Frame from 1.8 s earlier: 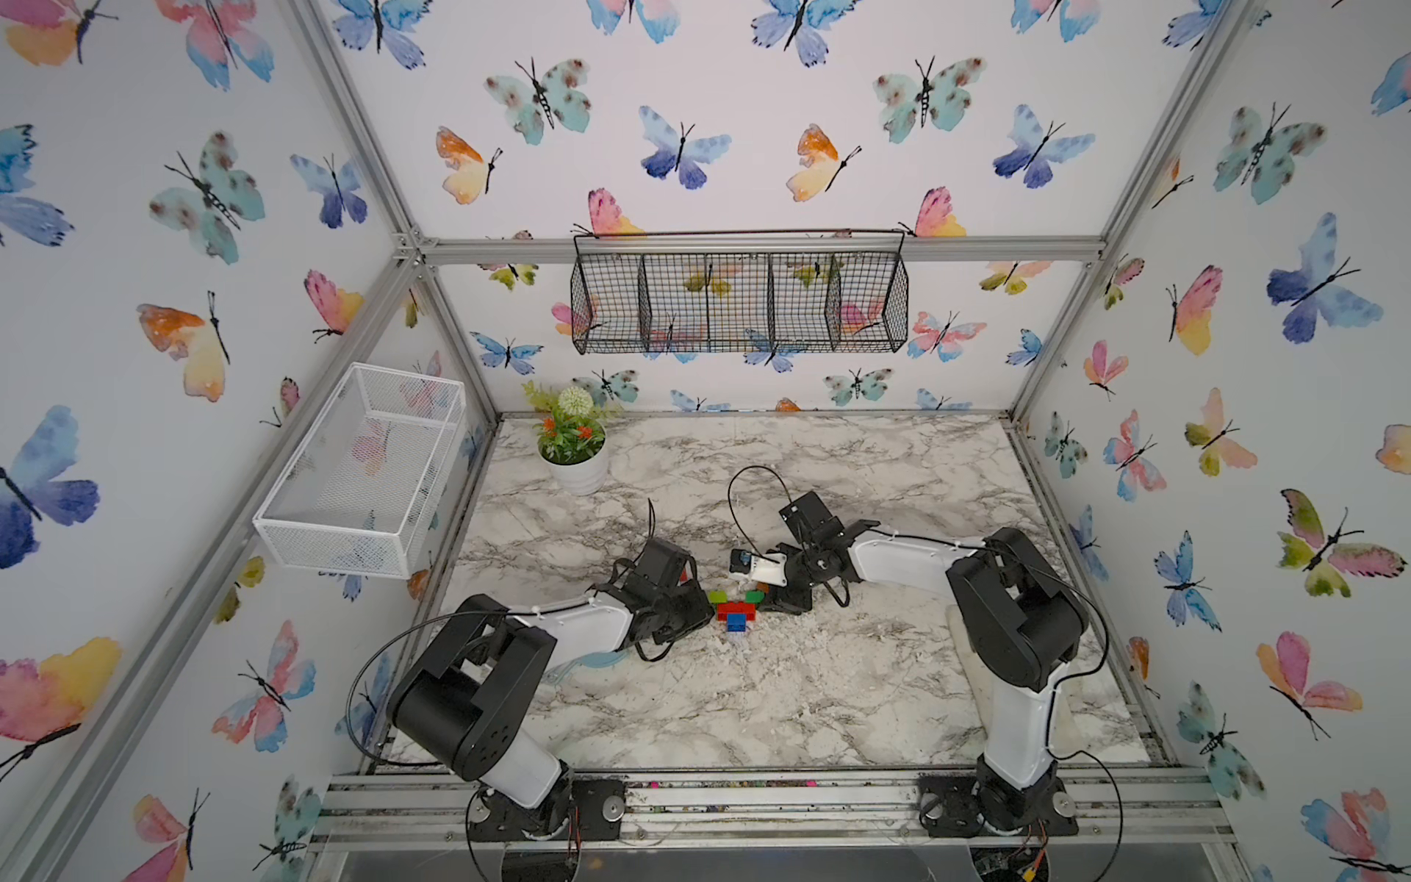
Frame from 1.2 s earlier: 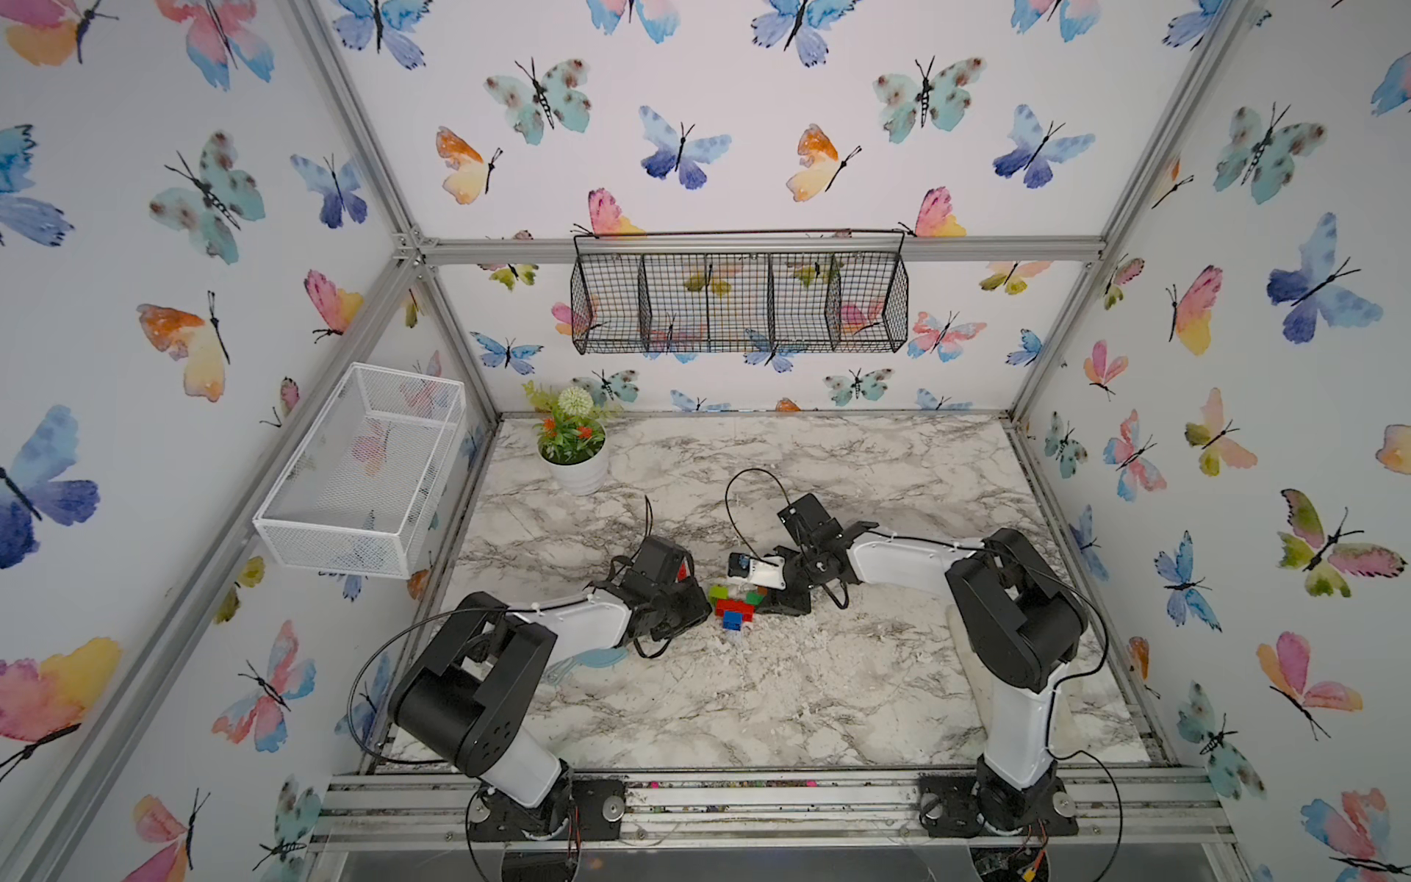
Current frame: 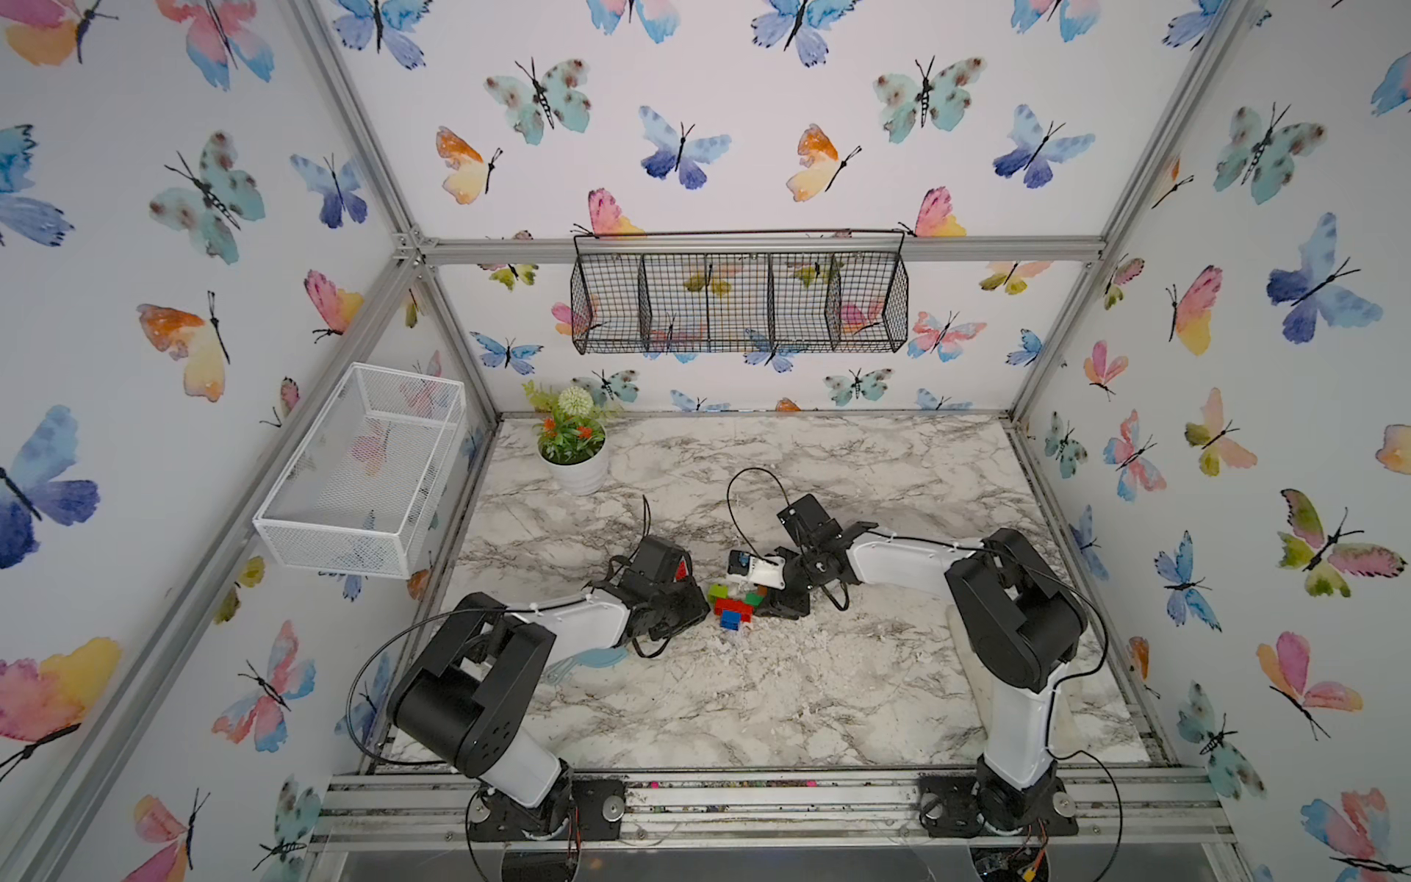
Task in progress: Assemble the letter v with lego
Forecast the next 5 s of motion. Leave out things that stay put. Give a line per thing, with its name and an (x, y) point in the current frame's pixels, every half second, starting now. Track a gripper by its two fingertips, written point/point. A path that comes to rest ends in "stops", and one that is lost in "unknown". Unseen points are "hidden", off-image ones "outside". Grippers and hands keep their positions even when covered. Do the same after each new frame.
small red lego brick: (677, 571) (677, 571) (677, 571) (677, 571) hidden hidden (679, 574) (692, 570) (715, 558) stops
left gripper: (708, 617)/(710, 604) (699, 624)/(701, 609) (687, 612)/(691, 595) (679, 607)/(683, 589) (680, 594)/(687, 576) (675, 580)/(694, 569) (669, 580)/(691, 570) (686, 574)/(701, 562) (717, 562)/(724, 547) (718, 562)/(725, 547) (697, 557)/(709, 540)
right gripper: (758, 604)/(767, 587) (761, 604)/(769, 587) (764, 601)/(773, 583) (765, 600)/(774, 582) (769, 600)/(780, 581) (784, 571)/(799, 552) (802, 584)/(786, 550) (781, 598)/(765, 559) (734, 584)/(742, 532) (711, 577)/(723, 537) (714, 562)/(717, 539)

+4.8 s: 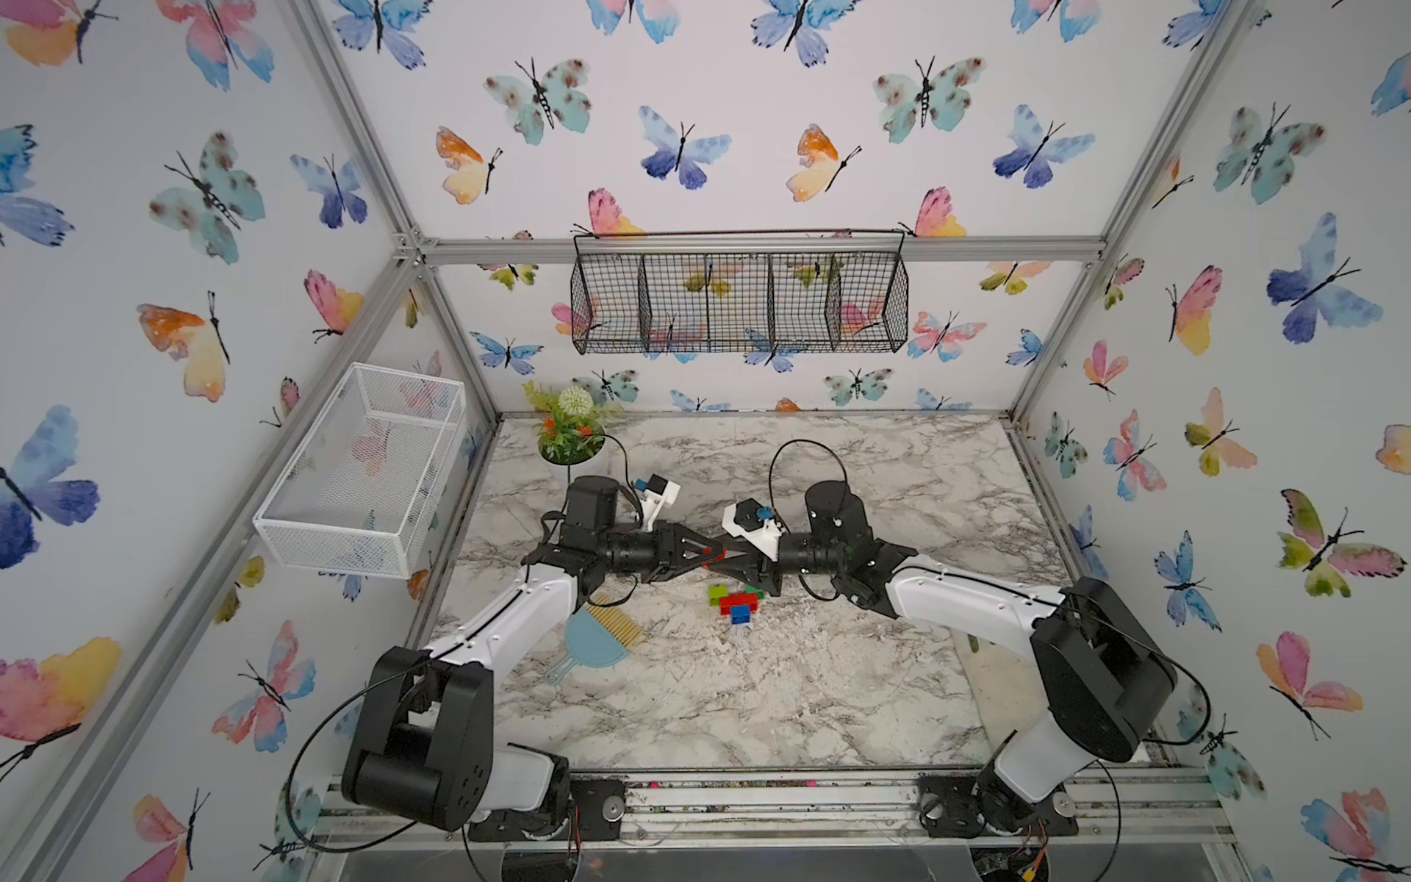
left gripper: (717, 560)/(723, 547) (657, 551)/(679, 525) (628, 567)/(642, 545) (626, 570)/(639, 550) (623, 573)/(636, 555) (634, 576)/(648, 558) (697, 614)/(716, 589) (701, 625)/(723, 604) (699, 617)/(719, 599) stops
right gripper: (710, 567)/(719, 542) (721, 551)/(712, 531) (692, 578)/(701, 567) (691, 583)/(702, 572) (691, 588)/(703, 577) (709, 586)/(720, 574) (802, 592)/(802, 564) (825, 600)/(820, 571) stops

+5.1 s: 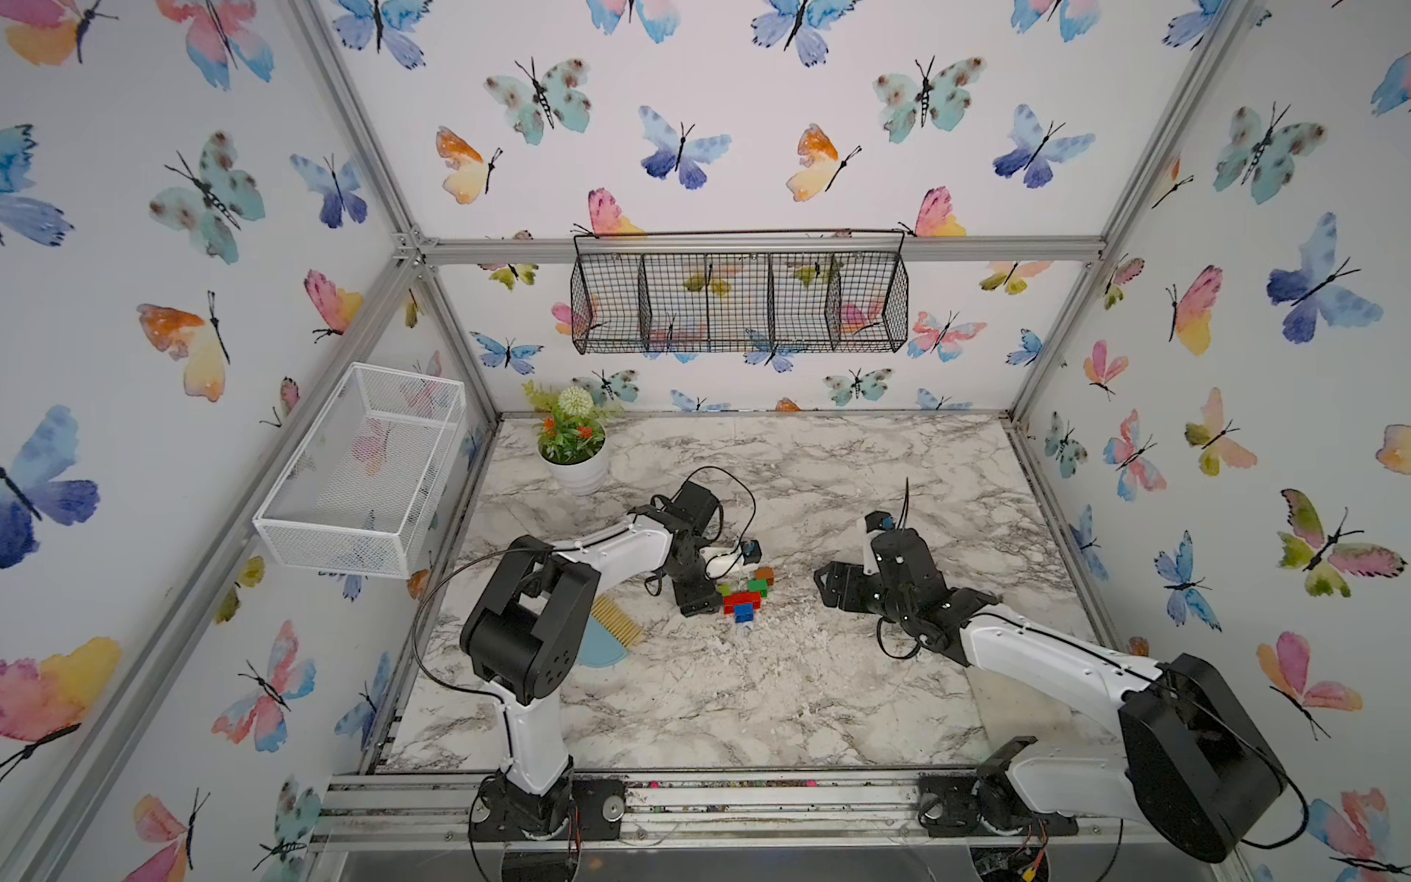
right gripper: (825, 604)/(814, 573) (820, 609)/(807, 580) (816, 611)/(802, 584) (815, 611)/(800, 584) (814, 611)/(800, 584) (808, 616)/(793, 592) (791, 633)/(778, 611) (778, 624)/(765, 600) stops

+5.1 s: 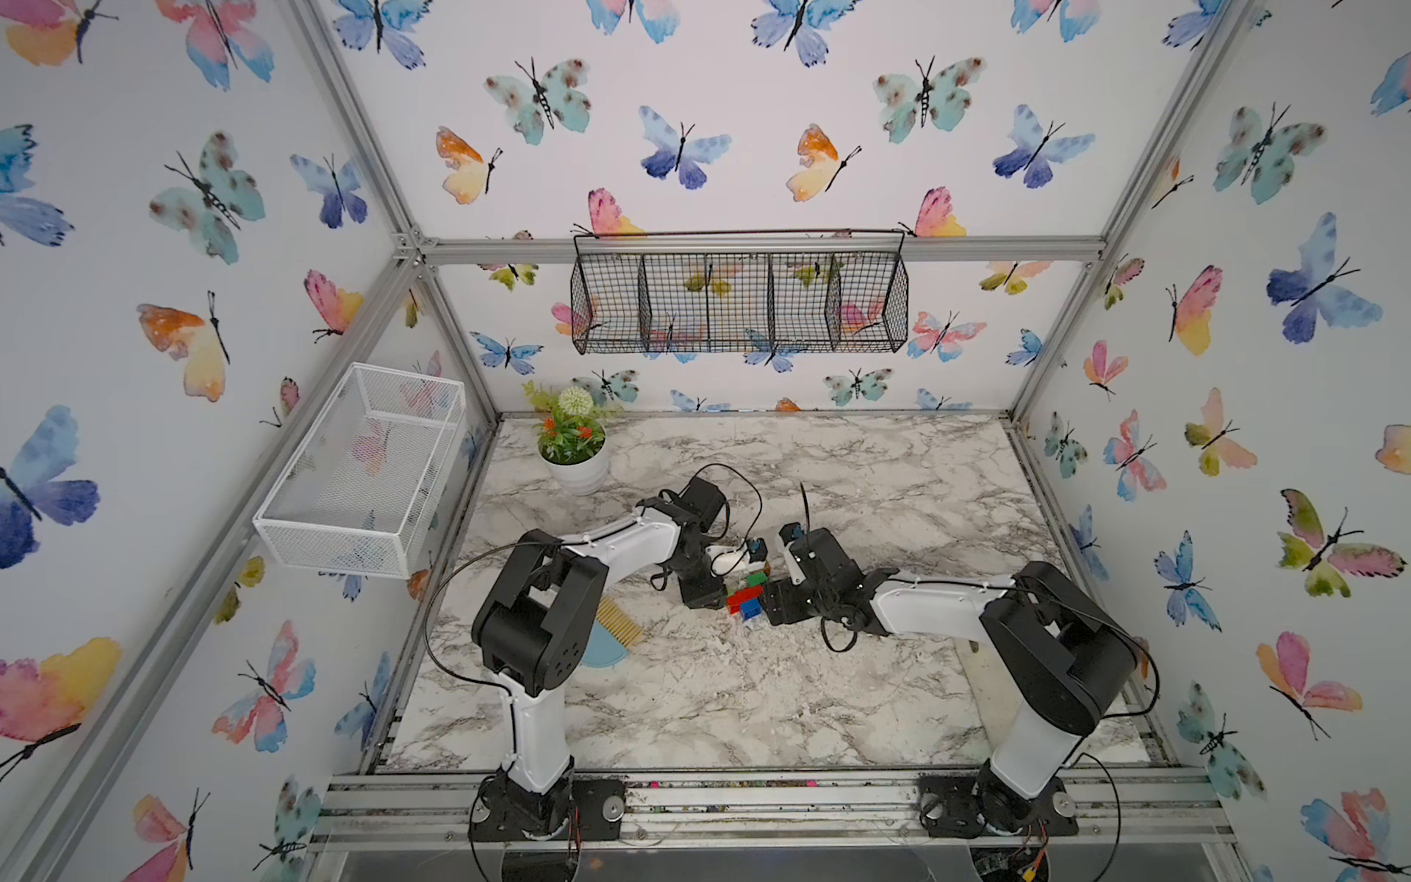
left gripper: (710, 606)/(728, 593) (710, 606)/(728, 593) (710, 606)/(728, 593) (710, 606)/(728, 593) (705, 613)/(729, 601) (694, 594)/(722, 572) (661, 559)/(691, 524) (620, 555)/(650, 524) (578, 562)/(608, 541) (544, 567)/(572, 553) (554, 555)/(586, 543)
right gripper: (772, 622)/(758, 598) (772, 622)/(758, 598) (772, 622)/(758, 598) (772, 622)/(758, 598) (772, 622)/(758, 598) (772, 625)/(760, 599) (754, 629)/(743, 601) (793, 619)/(787, 588) (856, 603)/(857, 570) (913, 588)/(920, 552) (922, 581)/(930, 540)

